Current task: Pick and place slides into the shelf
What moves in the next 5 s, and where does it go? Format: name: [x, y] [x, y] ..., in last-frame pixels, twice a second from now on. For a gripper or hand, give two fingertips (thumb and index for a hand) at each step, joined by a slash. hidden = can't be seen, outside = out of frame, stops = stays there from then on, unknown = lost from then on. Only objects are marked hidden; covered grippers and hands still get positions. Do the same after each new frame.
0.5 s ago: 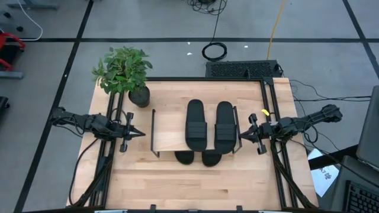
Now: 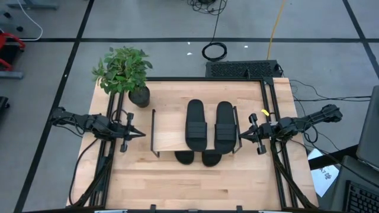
robot's left gripper: [146, 135]/[146, 136] [145, 134]/[145, 135] [147, 126]/[147, 126] stops

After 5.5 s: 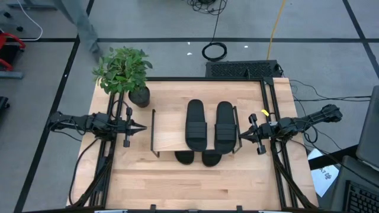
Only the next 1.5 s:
hand on the left: outside [35, 20]/[34, 25] [17, 66]/[18, 72] [7, 93]/[9, 100]
hand on the right: outside [63, 13]/[68, 16] [43, 50]/[48, 53] [31, 72]/[36, 76]

